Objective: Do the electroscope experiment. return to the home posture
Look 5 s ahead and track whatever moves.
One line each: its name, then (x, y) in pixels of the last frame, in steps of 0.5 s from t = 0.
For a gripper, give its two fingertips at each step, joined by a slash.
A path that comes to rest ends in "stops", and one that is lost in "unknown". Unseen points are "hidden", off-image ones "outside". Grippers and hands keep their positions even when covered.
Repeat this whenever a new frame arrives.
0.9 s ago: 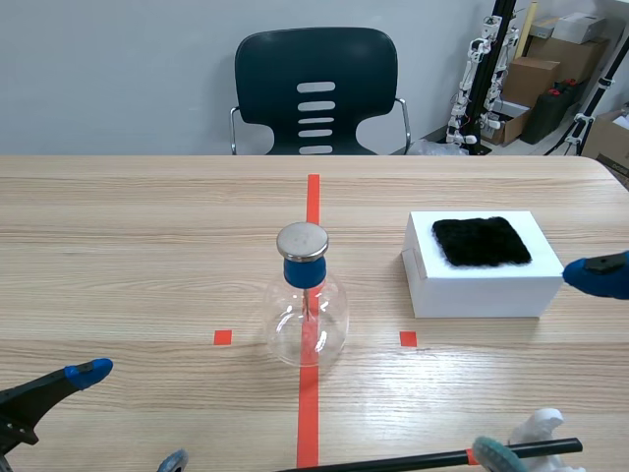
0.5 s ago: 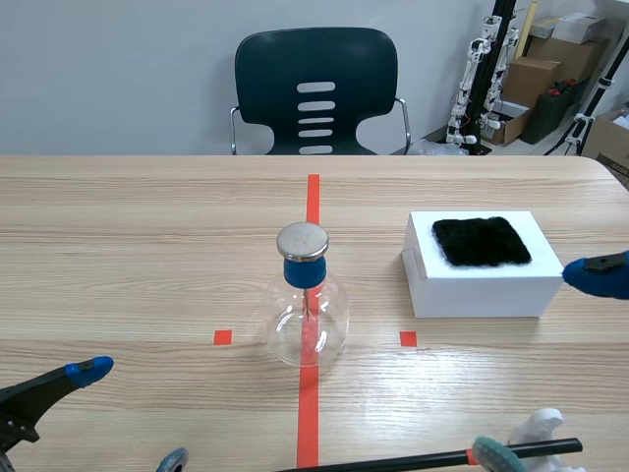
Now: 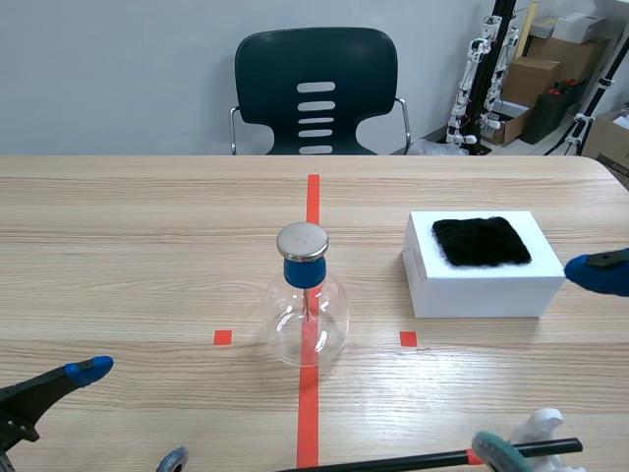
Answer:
left gripper: (110, 361)/(184, 450) (97, 353)/(174, 436) (28, 319)/(84, 398) (0, 291)/(44, 370) (0, 269)/(37, 349) (0, 246)/(30, 328) (0, 229)/(32, 310) (0, 213)/(34, 291) (0, 206)/(35, 283) stops
right gripper: (567, 269)/(478, 439) (569, 259)/(473, 409) (559, 269)/(453, 417) (563, 265)/(451, 407) (576, 251)/(462, 385) (590, 237)/(472, 364) (589, 240)/(472, 366) stops

